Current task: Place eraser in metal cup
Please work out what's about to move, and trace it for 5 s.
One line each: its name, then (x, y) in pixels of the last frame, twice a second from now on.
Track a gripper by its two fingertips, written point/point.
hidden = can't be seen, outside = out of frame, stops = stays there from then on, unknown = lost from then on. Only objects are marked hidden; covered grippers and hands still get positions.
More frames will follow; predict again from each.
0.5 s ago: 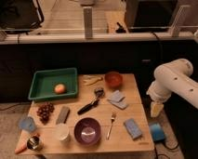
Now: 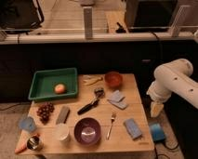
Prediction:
robot's right gripper: (153, 114)/(147, 92) (153, 114)/(147, 92) (153, 114)/(147, 92) (142, 115)/(136, 93) (135, 115)/(129, 93) (125, 113)/(117, 92) (116, 110)/(109, 90) (110, 108)/(102, 89) (106, 106)/(99, 87) (103, 104)/(96, 85) (101, 101)/(94, 83)

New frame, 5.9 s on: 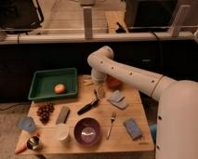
robot's right gripper: (99, 97)/(93, 80) (96, 101)/(82, 86) (86, 105)/(65, 98) (79, 110)/(56, 106) (80, 107)/(59, 103) (80, 107)/(60, 103) (80, 106)/(60, 102) (79, 106)/(59, 102) (79, 105)/(59, 102) stops

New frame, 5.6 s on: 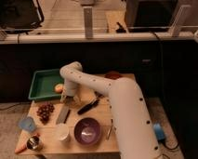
gray whiteboard eraser: (63, 116) (63, 116) (63, 116) (63, 116) (64, 116) (64, 116) (61, 117) (61, 116) (60, 115) (58, 114) (53, 112)
robot's right gripper: (78, 103)/(59, 100) (78, 103)/(59, 100) (77, 106)/(58, 103) (76, 109)/(57, 106) (72, 112)/(59, 110) (69, 111)/(63, 110) (71, 111)/(60, 110) (67, 111)/(64, 110) (66, 110)/(65, 110) (63, 105)/(61, 105) (57, 105)/(56, 105)

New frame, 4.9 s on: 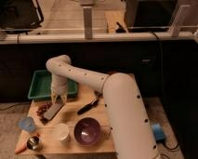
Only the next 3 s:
gray whiteboard eraser: (54, 110) (50, 116) (46, 121) (42, 125) (39, 130) (37, 134) (34, 136)
robot's right gripper: (59, 104)/(58, 104) (54, 109)/(52, 109) (51, 113)/(50, 113) (48, 117)/(46, 117) (44, 121)/(42, 121) (42, 124)/(40, 125) (38, 128)/(36, 129)

